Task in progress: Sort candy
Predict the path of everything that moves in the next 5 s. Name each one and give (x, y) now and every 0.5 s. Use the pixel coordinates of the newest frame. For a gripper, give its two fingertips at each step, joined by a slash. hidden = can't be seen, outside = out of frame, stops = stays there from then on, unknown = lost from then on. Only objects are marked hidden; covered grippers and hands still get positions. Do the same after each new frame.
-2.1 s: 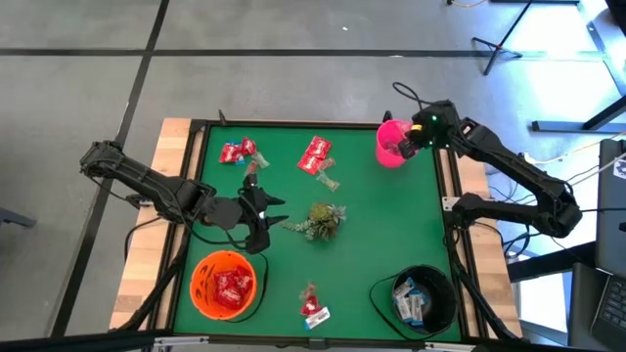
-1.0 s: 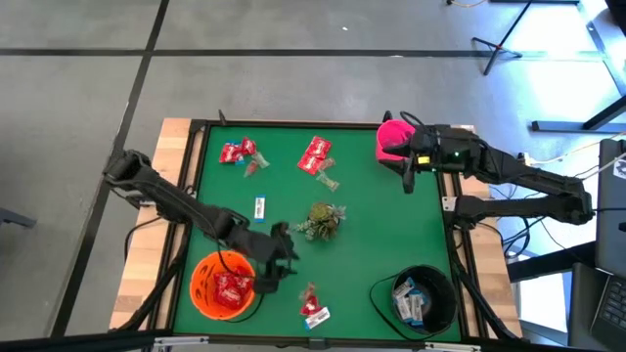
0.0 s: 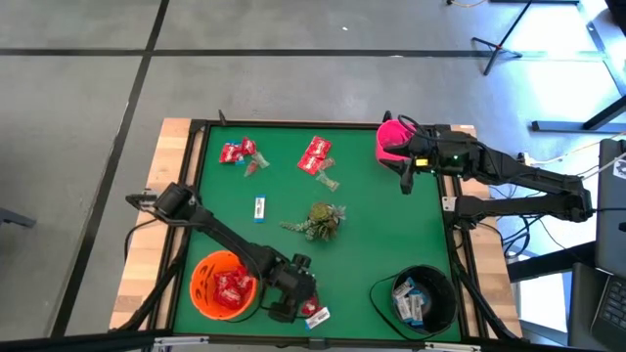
clear-wrapped reddish candy: hidden (315, 284) (316, 263) (322, 237) (326, 217) (325, 217) (324, 217) (333, 183) (370, 160) (393, 147) hidden
robot's left gripper: (305, 290)/(300, 301) (305, 290)/(305, 292) (308, 272)/(308, 272) (315, 233)/(315, 234) (319, 226)/(319, 226) (319, 226)/(319, 226) (319, 225)/(319, 227) (306, 215)/(307, 227) (289, 213)/(289, 223) (286, 209)/(285, 218) (290, 243)/(287, 252)
robot's right gripper: (380, 160)/(383, 151) (380, 160)/(383, 151) (379, 162)/(383, 153) (352, 191)/(352, 181) (331, 214)/(329, 205) (327, 217)/(326, 210) (326, 211)/(326, 211) (338, 176)/(338, 175) (393, 130)/(393, 130) (402, 129)/(405, 127) (383, 139)/(390, 133)

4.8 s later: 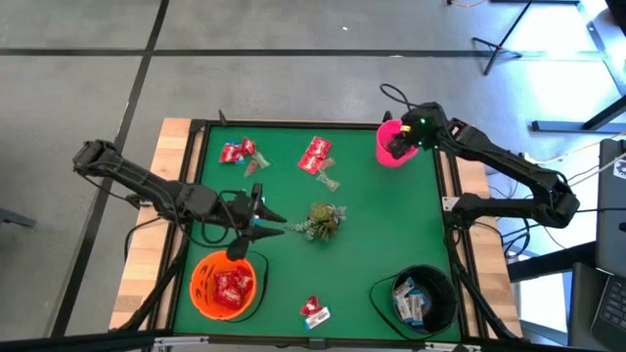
red candy packet: (311, 306) (311, 306) (311, 306) (312, 306) (315, 305) (311, 291) (287, 268) (232, 261) hidden hidden hidden
robot's left gripper: (286, 223)/(284, 232) (299, 272)/(295, 281) (314, 292)/(305, 305) (316, 302)/(306, 314) (318, 298)/(311, 309) (316, 295)/(315, 298) (288, 261)/(288, 261) (233, 264)/(233, 265) (226, 274)/(225, 279) (229, 261)/(229, 271) (270, 248)/(269, 258)
robot's right gripper: (392, 136)/(400, 130) (380, 137)/(386, 132) (376, 138)/(381, 134) (376, 140)/(380, 135) (376, 140)/(380, 135) (376, 140)/(380, 135) (375, 140)/(380, 135) (375, 140)/(380, 135) (374, 143)/(378, 138) (360, 159)/(363, 152) (351, 190)/(353, 180)

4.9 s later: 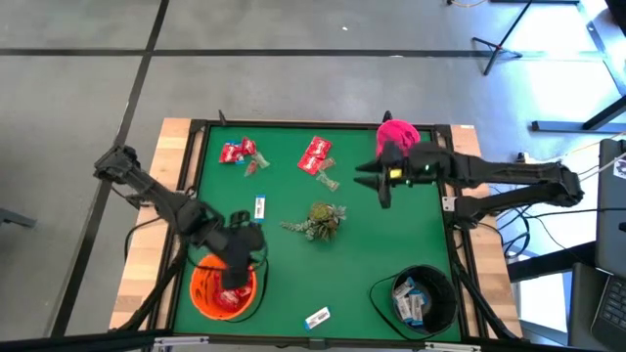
robot's left gripper: (258, 251)/(257, 261) (295, 221)/(295, 230) (312, 218)/(310, 228) (309, 220)/(307, 232) (290, 211)/(289, 222) (289, 215)/(289, 225) (290, 207)/(290, 216) stops
robot's right gripper: (353, 181)/(355, 172) (351, 223)/(350, 212) (347, 241)/(345, 230) (336, 268)/(333, 257) (327, 289)/(323, 278) (325, 307)/(319, 295) (325, 317)/(314, 297) (325, 322)/(315, 303) (326, 319)/(318, 303) (321, 312)/(313, 295) (313, 312)/(303, 296)

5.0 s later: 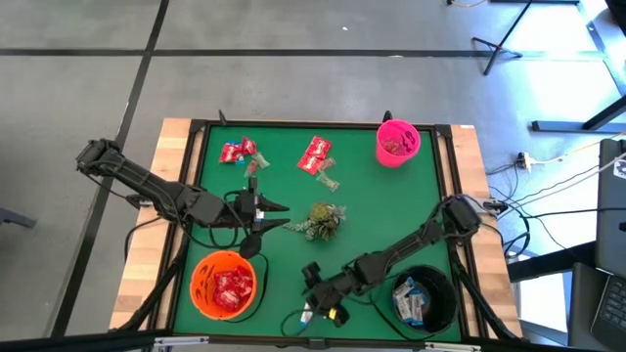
white and blue candy bar: (308, 312) (307, 314) (306, 311) (307, 306) (309, 298) (327, 284) (344, 270) (369, 267) (405, 281) (419, 289) (419, 289)
robot's right gripper: (313, 312)/(303, 296) (313, 318)/(303, 302) (312, 310)/(305, 299) (311, 297)/(307, 290) (317, 294)/(313, 287) (319, 278)/(316, 271) (337, 265)/(334, 257) (383, 278)/(380, 269) (422, 293)/(422, 283) (426, 297)/(427, 287) (425, 296)/(427, 286)

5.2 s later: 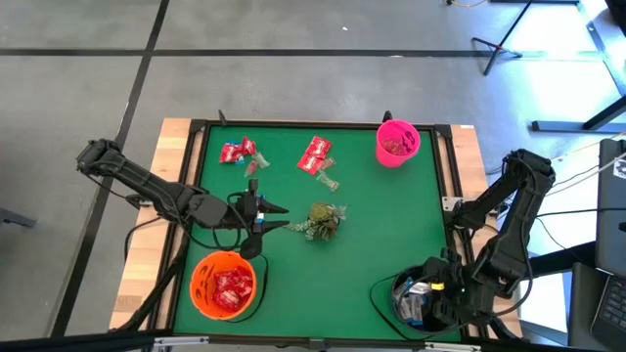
robot's left gripper: (288, 213)/(289, 222) (288, 213)/(289, 222) (288, 212)/(289, 221) (281, 188)/(284, 195) (259, 182)/(264, 186) (257, 195)/(263, 199) (256, 201)/(261, 205) (258, 203)/(265, 209) (256, 201)/(268, 207) (257, 207)/(269, 213) (259, 206)/(268, 211)
robot's right gripper: (425, 296)/(427, 286) (420, 298)/(424, 281) (387, 274)/(390, 252) (358, 225)/(364, 205) (342, 217)/(344, 198) (338, 203)/(341, 184) (336, 202)/(338, 183) (337, 203)/(338, 184) stops

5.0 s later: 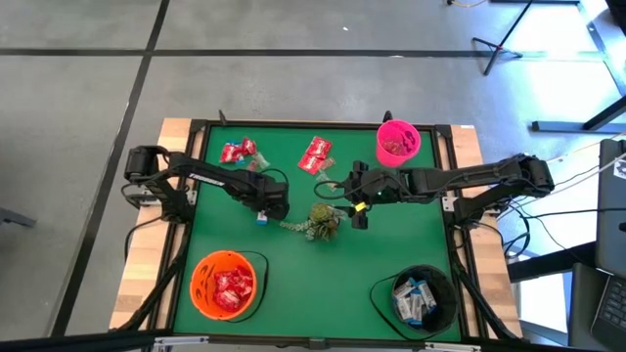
white and blue candy bar: (263, 210) (266, 206) (266, 205) (266, 205) (266, 205) (266, 205) (265, 203) (277, 190) (294, 172) (296, 164) (300, 168)
robot's left gripper: (259, 206)/(268, 211) (268, 196)/(275, 201) (268, 193)/(275, 199) (268, 195)/(277, 205) (267, 196)/(277, 205) (269, 200)/(276, 208) (270, 200)/(273, 204) (280, 186)/(283, 189) (296, 165)/(299, 169) (296, 157)/(300, 160) (300, 162)/(304, 166)
robot's right gripper: (334, 207)/(335, 188) (334, 207)/(335, 188) (332, 205)/(334, 187) (331, 205)/(333, 187) (332, 206)/(334, 187) (332, 206)/(334, 187) (333, 206)/(334, 187) (329, 204)/(331, 186) (303, 188)/(309, 171) (291, 186)/(300, 172) (292, 181)/(301, 167)

